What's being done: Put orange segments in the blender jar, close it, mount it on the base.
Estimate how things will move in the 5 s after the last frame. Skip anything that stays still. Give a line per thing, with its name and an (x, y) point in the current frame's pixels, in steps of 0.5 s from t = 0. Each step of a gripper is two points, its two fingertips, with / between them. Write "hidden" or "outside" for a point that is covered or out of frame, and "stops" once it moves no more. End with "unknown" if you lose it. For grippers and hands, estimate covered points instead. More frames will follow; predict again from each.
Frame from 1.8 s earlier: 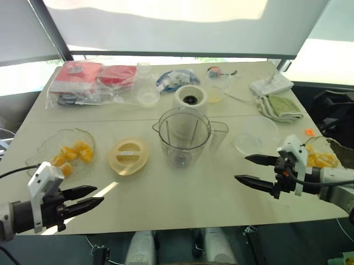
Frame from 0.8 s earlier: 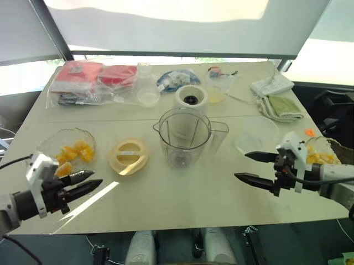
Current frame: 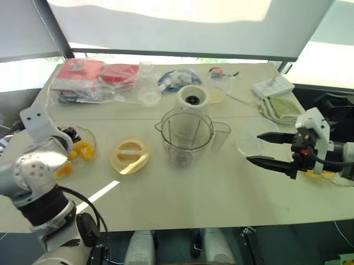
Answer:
orange segment: (71, 151) hidden hidden hidden hidden hidden hidden hidden hidden hidden (116, 91)
left gripper: (58, 135)/(74, 134) (63, 144)/(75, 146) (66, 146)/(77, 149) (69, 146)/(80, 149) (67, 146)/(79, 150) (66, 147)/(77, 152) (65, 149)/(75, 154) (66, 152)/(74, 156) (66, 153)/(72, 156) (54, 142)/(60, 145) (118, 94)/(119, 98)
right gripper: (256, 136)/(246, 158) (255, 138)/(244, 160) (256, 139)/(244, 160) (257, 139)/(245, 159) (258, 139)/(245, 158) (259, 139)/(245, 158) (259, 139)/(244, 157) (259, 138)/(245, 156) (260, 137)/(245, 156) (259, 137)/(245, 155) (273, 134)/(257, 150)

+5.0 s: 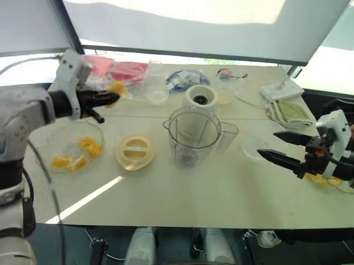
orange segment: (116, 91) (166, 105) (203, 122) (192, 146) (191, 146) (189, 146) (188, 145) stops
clear plastic measuring cup: (264, 140) (264, 140) (264, 140) (264, 139) (263, 139) (261, 138) (259, 136) stops
clear blender jar: (192, 137) (192, 137) (192, 137) (192, 137) (192, 137) (189, 137) (186, 137) stops
left gripper: (118, 94)/(119, 98) (165, 107)/(166, 112) (204, 115)/(204, 126) (208, 100)/(205, 126) (196, 81)/(204, 105) (169, 88)/(181, 112) (158, 105)/(170, 130) (158, 109)/(169, 135) (157, 114)/(168, 140) (158, 116)/(169, 142) (159, 117)/(170, 143)
right gripper: (273, 134)/(257, 150) (271, 133)/(252, 149) (270, 134)/(248, 149) (270, 138)/(249, 153) (293, 144)/(270, 151) (322, 146)/(298, 143) (317, 148)/(293, 147) (307, 147)/(283, 146) (297, 146)/(274, 145) (291, 144)/(271, 143) (286, 141)/(275, 141)

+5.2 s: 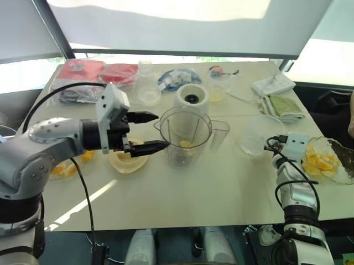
clear plastic measuring cup: (261, 135) (278, 114) (280, 77) (242, 76) (223, 88) (215, 96) (215, 94) (215, 93) (215, 92) (215, 90) (230, 70)
left gripper: (159, 118)/(171, 144) (154, 115)/(164, 140) (142, 111)/(152, 135) (137, 113)/(147, 135) (139, 117)/(151, 138) (140, 115)/(152, 137) (142, 115)/(154, 136) (142, 115)/(154, 136) (142, 114)/(154, 135) (142, 113)/(154, 133) (150, 103)/(162, 125)
right gripper: (284, 141)/(278, 141) (302, 119)/(296, 120) (306, 78)/(302, 80) (267, 63)/(264, 68) (243, 64)/(240, 69) (225, 63)/(223, 68) (224, 61)/(222, 66) (224, 58)/(222, 63) (224, 56)/(222, 61) (223, 53)/(222, 58) (256, 59)/(253, 63)

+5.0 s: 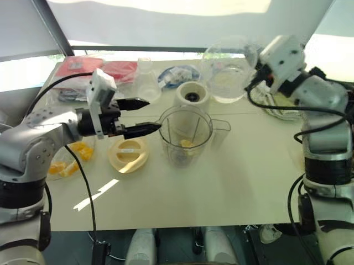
clear plastic measuring cup: (230, 70) (295, 75) (290, 107) (275, 124) (268, 130) (263, 129) (258, 132) (252, 132) stops
left gripper: (150, 103)/(162, 125) (162, 85)/(177, 108) (157, 95)/(172, 118) (156, 99)/(171, 123) (156, 99)/(171, 122) (158, 98)/(173, 120) (159, 98)/(174, 121) (160, 99)/(174, 122) (162, 102)/(177, 125) (163, 103)/(178, 126) (163, 105)/(177, 127)
right gripper: (256, 59)/(253, 63) (320, 87)/(314, 88) (308, 115)/(302, 115) (288, 129)/(282, 129) (284, 136)/(276, 136) (291, 138)/(269, 138) (288, 139)/(266, 140) (285, 136)/(263, 137) (290, 135)/(264, 136) (288, 137)/(262, 136) (296, 135)/(268, 133)

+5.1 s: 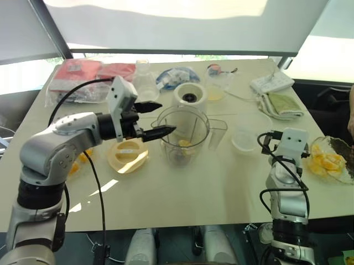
orange segment: (184, 144) (184, 144) (186, 144) (188, 144) (189, 144) (191, 145) stops
clear plastic measuring cup: (251, 132) (251, 132) (253, 134) (256, 137) (258, 138) (261, 140) stops
beige blender lid: (127, 155) (127, 155) (129, 154) (130, 153) (131, 153) (133, 153) (133, 153) (133, 153) (135, 140) (151, 88) (182, 78)
clear blender jar: (183, 136) (183, 136) (184, 136) (187, 136) (188, 136) (191, 137) stops
left gripper: (163, 105)/(176, 128) (165, 108)/(178, 130) (155, 105)/(167, 126) (142, 103)/(152, 123) (138, 123)/(139, 143) (139, 137)/(136, 155) (139, 138)/(137, 155) (137, 141)/(135, 155) (136, 135)/(135, 141) (152, 83)/(151, 92) (182, 71)/(180, 82)
right gripper: (298, 134)/(269, 132) (294, 139)/(263, 137) (301, 147)/(269, 149) (311, 154)/(278, 160) (344, 151)/(309, 163) (325, 130)/(294, 147) (292, 147)/(265, 167) (270, 154)/(248, 180) (261, 154)/(241, 179) (258, 159)/(238, 180) (235, 164)/(216, 182)

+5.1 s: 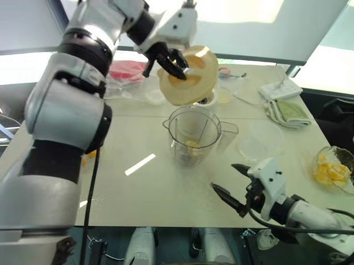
clear plastic measuring cup: (261, 140) (261, 140) (261, 140) (261, 140) (258, 140) (258, 141) (258, 143) (261, 146) (261, 148) (261, 147) (261, 145)
beige blender lid: (188, 76) (194, 105) (195, 124) (192, 128) (191, 131) (187, 132) (187, 131) (190, 133) (189, 135) (186, 135) (185, 133)
clear blender jar: (193, 137) (193, 137) (192, 138) (191, 139) (190, 140) (187, 141) (187, 142) (189, 143) (188, 145) (186, 145) (185, 144)
left gripper: (188, 68)/(186, 79) (195, 96)/(191, 106) (197, 116)/(191, 124) (196, 121)/(189, 129) (194, 124)/(188, 131) (190, 126)/(184, 133) (190, 126)/(184, 133) (192, 127)/(187, 135) (191, 129)/(186, 137) (189, 128)/(184, 136) (188, 125)/(183, 134)
right gripper: (231, 165)/(211, 183) (225, 161)/(203, 177) (224, 156)/(202, 169) (229, 146)/(205, 157) (237, 131)/(214, 144) (228, 134)/(215, 140) (223, 136)/(216, 139) (222, 137)/(216, 139) (221, 137)/(216, 140) (220, 137)/(214, 139) (219, 135)/(213, 137)

